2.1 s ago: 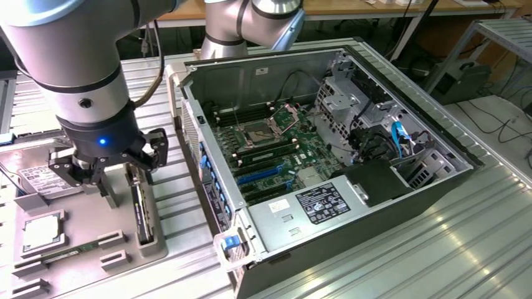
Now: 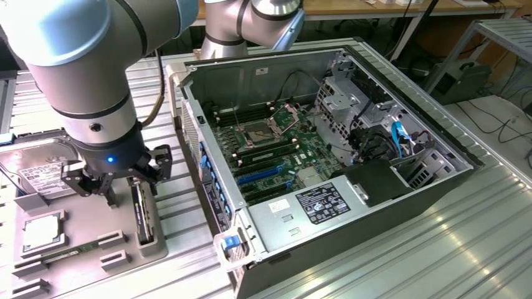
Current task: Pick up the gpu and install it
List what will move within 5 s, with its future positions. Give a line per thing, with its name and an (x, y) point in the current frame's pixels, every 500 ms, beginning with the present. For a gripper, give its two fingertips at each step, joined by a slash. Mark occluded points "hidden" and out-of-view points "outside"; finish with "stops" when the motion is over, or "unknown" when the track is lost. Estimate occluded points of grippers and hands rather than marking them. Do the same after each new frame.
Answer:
gripper: (153, 191)/(115, 199) (155, 191)/(118, 200) (156, 193)/(118, 201) (156, 193)/(119, 202) (156, 193)/(119, 202) (151, 195)/(125, 201) (149, 196)/(128, 201) stops

